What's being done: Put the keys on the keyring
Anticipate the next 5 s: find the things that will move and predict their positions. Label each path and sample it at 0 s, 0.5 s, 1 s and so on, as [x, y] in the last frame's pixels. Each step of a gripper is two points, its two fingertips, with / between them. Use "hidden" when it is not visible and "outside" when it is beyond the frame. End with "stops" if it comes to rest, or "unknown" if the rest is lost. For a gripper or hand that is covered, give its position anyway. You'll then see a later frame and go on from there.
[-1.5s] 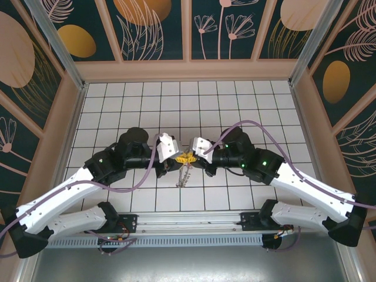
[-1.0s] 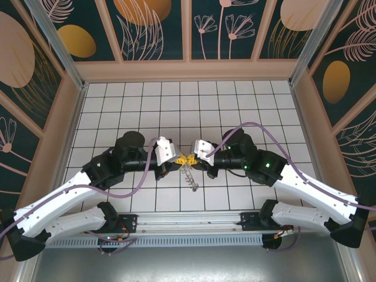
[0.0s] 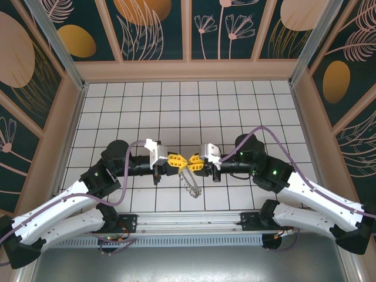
metal disc with keyrings: [187, 175] [187, 175] [187, 175] [186, 174] [186, 174] [186, 174] [186, 173] [185, 170] [186, 166] [186, 167] [185, 169]
robot's left gripper: [187, 163]/[187, 163] [186, 162]/[186, 162] [186, 160]/[186, 160] [187, 161]/[187, 161] [187, 162]/[187, 162] [187, 162]/[187, 162] [188, 161]/[188, 161] [188, 161]/[188, 161] [185, 152]/[186, 158] [183, 157]/[184, 161] [185, 158]/[186, 160]
robot's right gripper: [188, 167]/[188, 164] [185, 166]/[185, 163] [190, 167]/[191, 158] [192, 169]/[194, 153] [188, 164]/[189, 155] [188, 164]/[189, 157] [189, 163]/[190, 159] [189, 162]/[189, 162] [189, 157]/[189, 157] [188, 158]/[188, 158] [187, 160]/[187, 160]

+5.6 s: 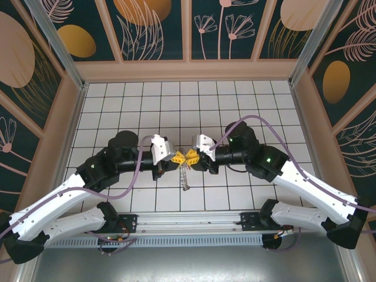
robot's right gripper: [186, 162]/[187, 157] [190, 162]/[190, 160] [191, 162]/[191, 161] [192, 160]/[192, 160] [191, 159]/[191, 159] [188, 160]/[188, 160] [189, 158]/[189, 158] [194, 155]/[194, 155] [195, 165]/[196, 152] [193, 174]/[193, 155] [188, 175]/[187, 162]

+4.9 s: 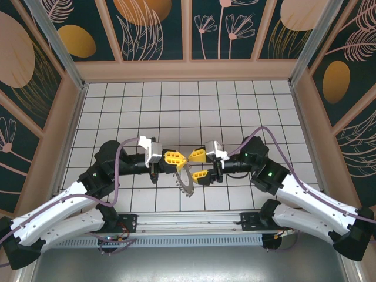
metal disc with keyrings: [183, 175] [183, 173] [185, 169] [186, 166] [186, 154] [182, 130] [177, 116] [183, 130] [186, 136] stops
key with red tag: [188, 166] [187, 166] [189, 161] [190, 156] [189, 146] [184, 128] [185, 119] [191, 143] [190, 152] [187, 156] [187, 156]
robot's left gripper: [186, 160]/[186, 160] [186, 160]/[186, 160] [186, 159]/[186, 159] [188, 157]/[188, 157] [175, 142]/[187, 162] [156, 142]/[173, 156] [150, 141]/[169, 153] [154, 140]/[173, 153] [163, 143]/[181, 155] [143, 124]/[163, 126] [100, 128]/[121, 120]
robot's right gripper: [189, 175]/[188, 161] [185, 169]/[185, 165] [189, 161]/[189, 161] [192, 157]/[192, 157] [187, 144]/[187, 143] [182, 120]/[183, 119] [180, 111]/[180, 111] [190, 142]/[191, 142] [191, 148]/[199, 145] [236, 124]/[256, 124] [248, 122]/[268, 122]

